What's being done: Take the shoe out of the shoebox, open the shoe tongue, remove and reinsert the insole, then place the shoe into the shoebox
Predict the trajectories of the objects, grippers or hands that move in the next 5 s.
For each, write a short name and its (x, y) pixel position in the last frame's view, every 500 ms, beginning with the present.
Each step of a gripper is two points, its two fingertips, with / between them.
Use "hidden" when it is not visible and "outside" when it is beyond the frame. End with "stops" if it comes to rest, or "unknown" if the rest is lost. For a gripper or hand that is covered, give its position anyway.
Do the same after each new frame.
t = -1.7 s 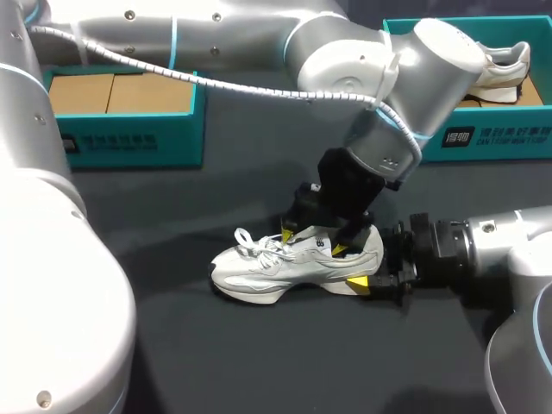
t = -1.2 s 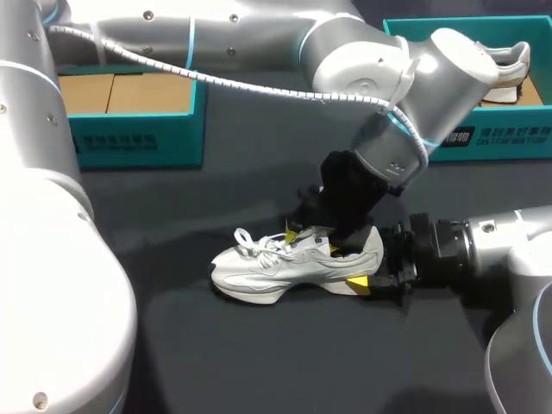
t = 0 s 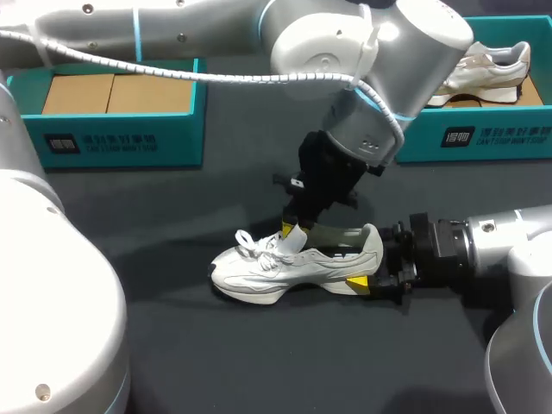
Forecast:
robot's left gripper: (286, 234)/(288, 235) (247, 236)/(249, 237) (236, 249)/(240, 249) (213, 252)/(241, 257) (214, 228)/(246, 233) (243, 184)/(268, 191) (279, 171)/(294, 181) (285, 179)/(285, 179) (282, 181)/(282, 181) (303, 213)/(303, 213) (315, 216)/(315, 216)

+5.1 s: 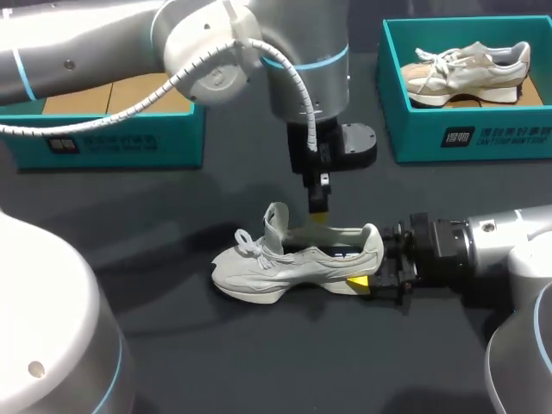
blue insole: (300, 267) (300, 267) (300, 267) (300, 267) (300, 267) (300, 267) (300, 266) (299, 264) (297, 259) (294, 255) (294, 248)
robot's left gripper: (319, 220)/(319, 220) (332, 238)/(332, 238) (328, 250)/(328, 250) (316, 263)/(316, 263) (313, 265)/(312, 273) (316, 264)/(315, 279) (313, 263)/(314, 266) (309, 260)/(310, 261) (303, 254)/(303, 255) (297, 254)/(297, 255) (299, 245)/(299, 247)

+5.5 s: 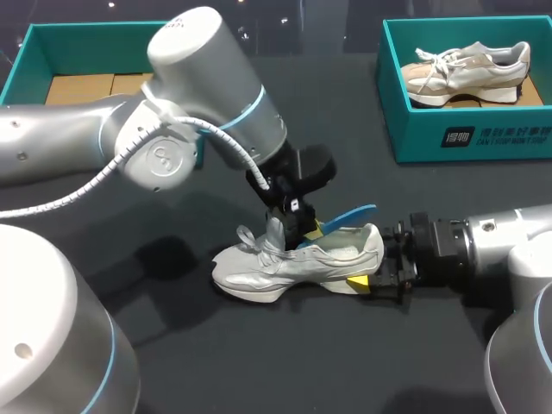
blue insole: (307, 242) (315, 241) (318, 242) (318, 242) (318, 242) (322, 240) (327, 237) (328, 235) (340, 221) (345, 204) (347, 187)
robot's left gripper: (317, 236)/(317, 237) (333, 223)/(335, 233) (338, 224)/(341, 243) (342, 231)/(348, 253) (346, 234)/(350, 246) (357, 228)/(358, 230) (352, 224)/(357, 240) (355, 230)/(356, 232) (364, 219)/(365, 221) (384, 203)/(384, 205) (373, 192)/(374, 194)

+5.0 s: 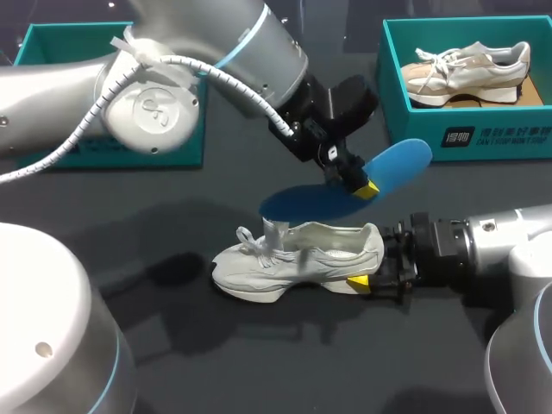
blue insole: (347, 186) (344, 168) (307, 168) (285, 169) (275, 179) (272, 190) stops
robot's left gripper: (373, 192)/(374, 194) (372, 167)/(373, 169) (326, 158)/(326, 160) (311, 156)/(311, 158) (290, 161)/(290, 163) (288, 171)/(288, 173) stops
robot's right gripper: (348, 281)/(347, 247) (348, 281)/(347, 247) (348, 281)/(347, 247) (348, 281)/(347, 247) (348, 281)/(347, 247) (348, 281)/(347, 247) (348, 281)/(347, 247) (353, 281)/(351, 244) (361, 273)/(359, 237) (363, 272)/(363, 236) (360, 269)/(363, 235)

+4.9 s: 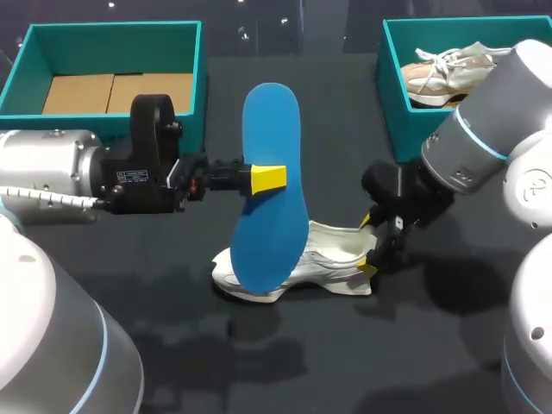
robot's right gripper: (361, 270)/(363, 236) (356, 269)/(359, 234) (347, 269)/(352, 233) (339, 254)/(344, 217) (336, 247)/(341, 209) (330, 247)/(334, 209) (329, 247)/(334, 209) (327, 250)/(330, 212) (316, 254)/(318, 216) (308, 258)/(312, 223) (314, 254)/(316, 236)

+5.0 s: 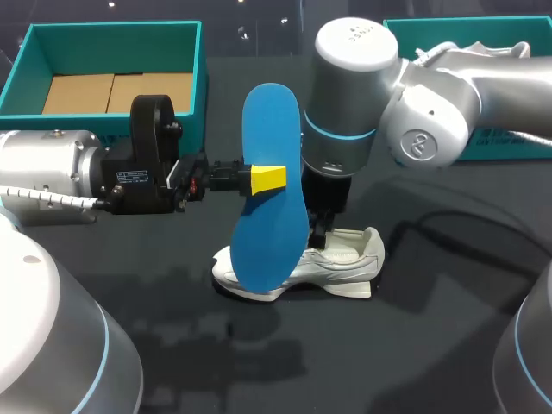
white sneaker: (298, 264) (298, 265) (297, 261) (297, 254) (300, 250) (296, 250) (301, 245) (302, 241) (299, 240) stops
robot's right gripper: (314, 254)/(316, 236) (316, 247)/(316, 245) (316, 243)/(316, 242) (318, 240)/(319, 239) (318, 240)/(319, 239) (312, 239)/(313, 238) (316, 250)/(318, 250) (318, 246)/(320, 246) (312, 246)/(313, 246) (310, 247)/(312, 247) (311, 252)/(313, 252)

